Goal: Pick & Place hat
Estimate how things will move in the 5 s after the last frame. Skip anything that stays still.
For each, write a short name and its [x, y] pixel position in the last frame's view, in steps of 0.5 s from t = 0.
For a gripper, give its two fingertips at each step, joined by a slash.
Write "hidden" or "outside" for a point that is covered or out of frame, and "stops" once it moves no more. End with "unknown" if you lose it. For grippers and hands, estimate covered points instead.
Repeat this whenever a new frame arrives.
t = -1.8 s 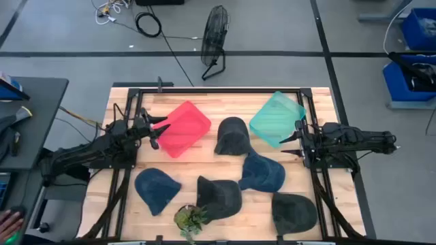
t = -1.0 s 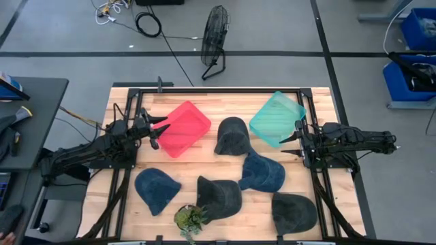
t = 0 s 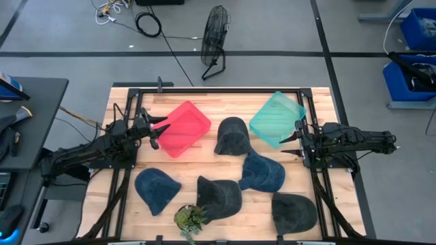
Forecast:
robot's left gripper: [168, 118]/[170, 124] [168, 118]/[170, 124] [168, 118]/[170, 124] [168, 118]/[170, 124] [168, 118]/[170, 124] [168, 118]/[170, 124] [168, 118]/[170, 124] [167, 113]/[169, 118] [179, 116]/[181, 123] [163, 140]/[166, 145] [162, 164]/[164, 169]

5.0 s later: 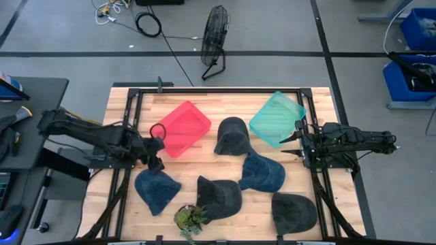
blue cap: [157, 191] [157, 191] [157, 191] [157, 191] [160, 177] [165, 154] [171, 132] [174, 125] [175, 127] [177, 126] [179, 129]
robot's left gripper: [162, 164]/[164, 169] [158, 173]/[161, 178] [157, 176]/[160, 181] [155, 180]/[158, 185] [153, 182]/[154, 185] [157, 171]/[157, 171] [165, 127]/[165, 127] [177, 122]/[177, 122] [181, 125]/[180, 126] [183, 121]/[183, 121] [183, 131]/[182, 131]
robot's right gripper: [281, 151]/[279, 143] [280, 150]/[279, 142] [288, 167]/[284, 160] [285, 115]/[287, 114] [290, 111]/[293, 111] [295, 107]/[299, 107] [293, 109]/[296, 109] [284, 116]/[286, 112] [273, 124]/[274, 119] stops

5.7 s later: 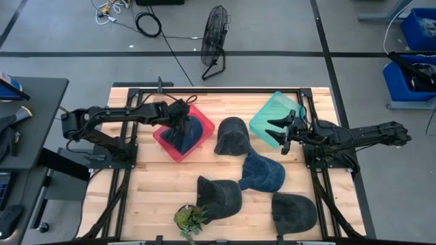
blue cap: [262, 173] [262, 173] [262, 173] [262, 173] [261, 176] [252, 172] [239, 161] [237, 159] [235, 158] [232, 156] [225, 131]
robot's left gripper: [189, 124]/[187, 128] [198, 117]/[196, 124] [203, 112]/[202, 119] [203, 112]/[202, 119] [203, 112]/[202, 119] [209, 121]/[207, 128] [222, 137]/[220, 144] [236, 142]/[235, 149] [230, 139]/[229, 146] [229, 142]/[229, 143] [216, 120]/[216, 121]
robot's right gripper: [266, 130]/[268, 121] [262, 149]/[264, 141] [268, 168]/[275, 163] [264, 169]/[271, 165] [267, 169]/[267, 169] [252, 161]/[253, 160] [243, 151]/[243, 150] [241, 150]/[241, 150] [240, 150]/[240, 149] [238, 150]/[239, 147] [247, 148]/[250, 140]

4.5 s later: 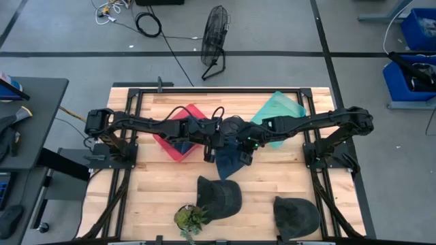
blue cap: [232, 156] [225, 131] [190, 127] [187, 134] [186, 138] stops
dark grey cap: [233, 137] [233, 137] [233, 137] [233, 137] [233, 137] [233, 137] [233, 137] [233, 137] [233, 135] [235, 131] [236, 127]
red plastic bin: [184, 133] [184, 133] [184, 133] [185, 136] [186, 137] [188, 142] stops
robot's left gripper: [229, 142]/[229, 143] [216, 120]/[216, 121] [187, 115]/[187, 116] [188, 119]/[188, 119] [180, 126]/[181, 131] [184, 127]/[185, 134] [191, 133]/[192, 138] [199, 131]/[199, 136] stops
robot's right gripper: [238, 150]/[239, 147] [247, 148]/[250, 140] [250, 139]/[253, 133] [249, 138]/[252, 131] [249, 138]/[252, 131] [249, 138]/[251, 131] [247, 141]/[249, 134] [248, 140]/[251, 134] [240, 140]/[243, 132] [240, 137]/[243, 129] [243, 122]/[243, 121]

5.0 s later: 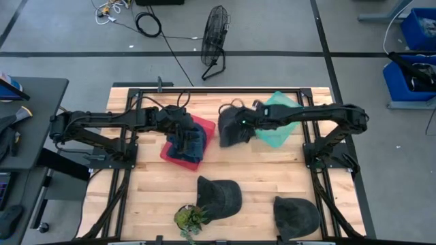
dark grey cap: [236, 127] [275, 99] [273, 114] [274, 117] [275, 121] stops
dark grey cap: [296, 218] [296, 218] [296, 218] [296, 218] [296, 218] [296, 218] [296, 218] [296, 218] [295, 218] [283, 213] [280, 178]
robot's right gripper: [243, 122]/[243, 121] [288, 101]/[288, 101] [285, 116]/[285, 116] [288, 121]/[290, 121] [282, 116]/[287, 113] [289, 154]/[294, 151] [295, 191]/[301, 189] [298, 208]/[304, 206] [293, 208]/[299, 206] [288, 206]/[288, 205] [281, 159]/[281, 159]

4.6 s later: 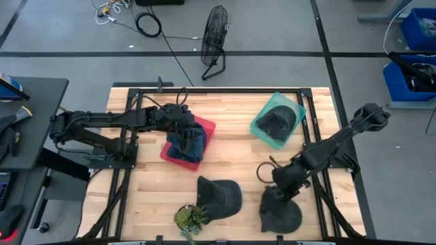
dark grey cap: [280, 212] [280, 170] [281, 128] [280, 121] [279, 123] stops
dark grey cap: [218, 199] [218, 199] [218, 199] [218, 199] [218, 199] [218, 199] [218, 199] [220, 197] [223, 192] [226, 182] [231, 153]
robot's left gripper: [202, 127]/[203, 133] [203, 125]/[204, 131] [203, 125]/[204, 131] [203, 125]/[204, 131] [203, 126]/[203, 132] [202, 126]/[203, 132] [205, 150]/[203, 156] [214, 171]/[210, 179] [212, 178]/[209, 185] [223, 165]/[223, 166] [226, 129]/[226, 129]
robot's right gripper: [284, 202]/[285, 202] [282, 146]/[282, 146] [287, 111]/[287, 111] [281, 111]/[281, 111] [278, 115]/[278, 113] [289, 113]/[289, 107] [271, 125]/[272, 120] [270, 136]/[271, 133] [263, 137]/[264, 134] [261, 136]/[262, 133] [261, 133]/[264, 126]

